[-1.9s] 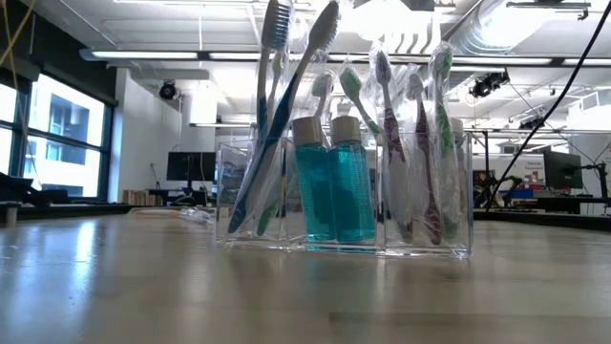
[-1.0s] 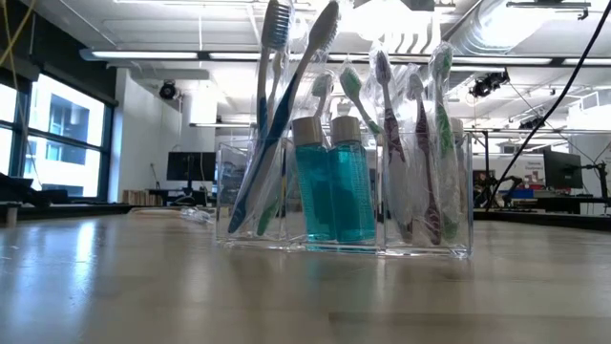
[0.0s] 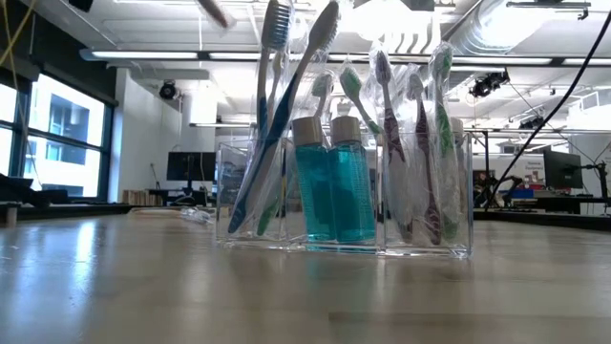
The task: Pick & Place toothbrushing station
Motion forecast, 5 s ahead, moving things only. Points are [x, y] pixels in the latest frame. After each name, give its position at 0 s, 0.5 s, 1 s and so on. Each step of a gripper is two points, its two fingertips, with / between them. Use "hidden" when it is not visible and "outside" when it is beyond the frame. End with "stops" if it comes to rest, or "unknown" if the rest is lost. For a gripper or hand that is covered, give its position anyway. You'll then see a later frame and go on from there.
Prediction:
small wrapped orange toothbrush: [206, 4] [188, 11] [199, 21] [220, 55] [230, 89] [237, 113] [246, 139] [248, 147] stops
robot's left gripper: outside outside outside [227, 29]/[225, 31] [234, 61]/[231, 63] [247, 75]/[244, 77] [261, 103]/[258, 104] [263, 106]/[259, 108] [272, 97]/[253, 106] [279, 52]/[258, 66] [292, 6]/[271, 23]

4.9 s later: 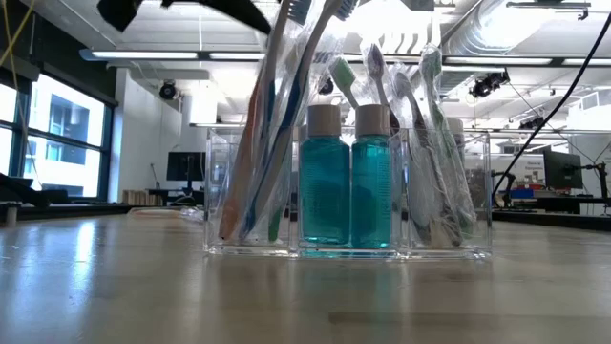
robot's left gripper: [289, 18]/[269, 35] outside outside [249, 10]/[253, 7] [198, 90]/[205, 92] [183, 149]/[194, 150] [183, 175]/[198, 175] [196, 191]/[210, 189] [188, 198]/[202, 198] [180, 223]/[194, 224] [169, 232]/[183, 234]

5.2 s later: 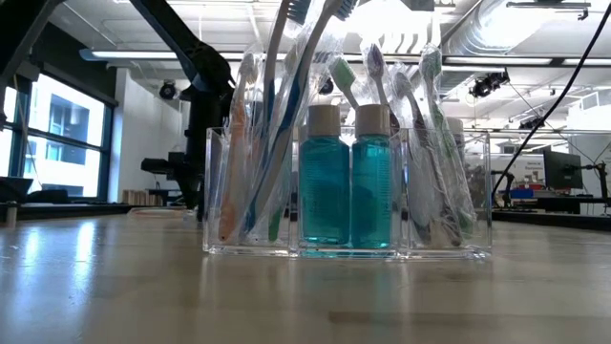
wrapped blue toothbrush: [204, 216] [198, 215] [222, 100] hidden hidden hidden hidden hidden hidden hidden hidden
robot's left gripper: [173, 233]/[177, 234] [182, 217]/[184, 218] [219, 108]/[221, 108] outside outside outside outside outside outside outside outside

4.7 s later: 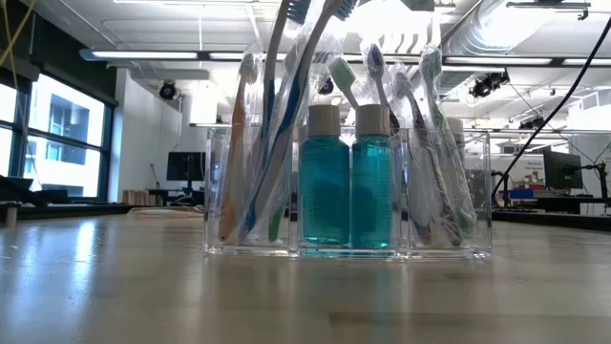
wrapped blue toothbrush: hidden hidden [462, 5] [451, 11] [436, 31] [424, 78] [415, 118] [415, 122] [416, 125] [414, 125] [411, 122]
robot's right gripper: outside outside outside outside outside [408, 25]/[407, 27] [397, 62]/[397, 64] [397, 78]/[395, 83] [401, 74]/[393, 97] [422, 58]/[409, 85] outside/[446, 41]

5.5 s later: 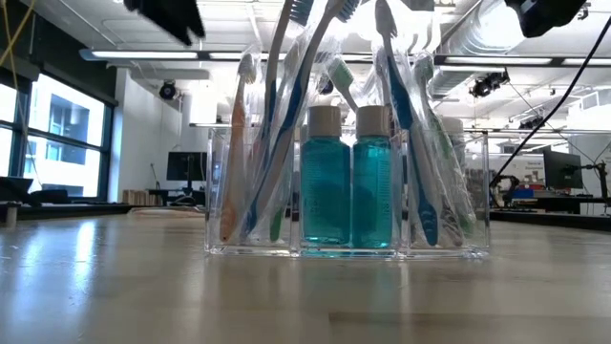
large wrapped orange and white toothbrush: [172, 212] [172, 212] [172, 212] [172, 212] [172, 212] [183, 213] [180, 209] [172, 149] [163, 76] [155, 3] [190, 15]
robot's left gripper: [193, 44]/[205, 38] [177, 103]/[193, 102] [190, 164]/[205, 164] [183, 196]/[198, 198] [178, 210]/[193, 215] [181, 220]/[185, 221] [184, 212]/[185, 213] [197, 147]/[198, 147] [212, 35]/[213, 34] outside outside

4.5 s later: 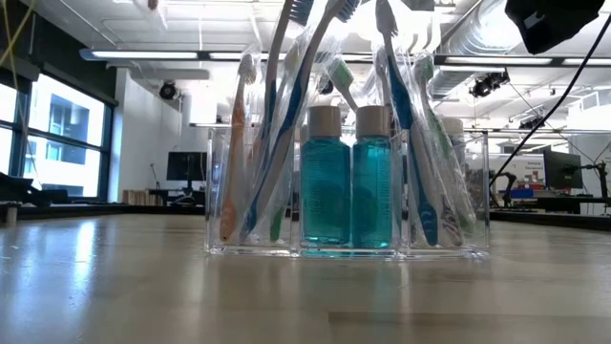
large wrapped orange and white toothbrush: [155, 3] [190, 15] [225, 28] [261, 40] [256, 52] [249, 81] [242, 116] [245, 123] stops
robot's left gripper: outside outside outside [265, 35]/[269, 32] [263, 39]/[266, 35] [251, 71]/[254, 68] [245, 118]/[248, 116] [238, 130]/[255, 120] [237, 129]/[260, 115] [244, 77]/[265, 58] outside

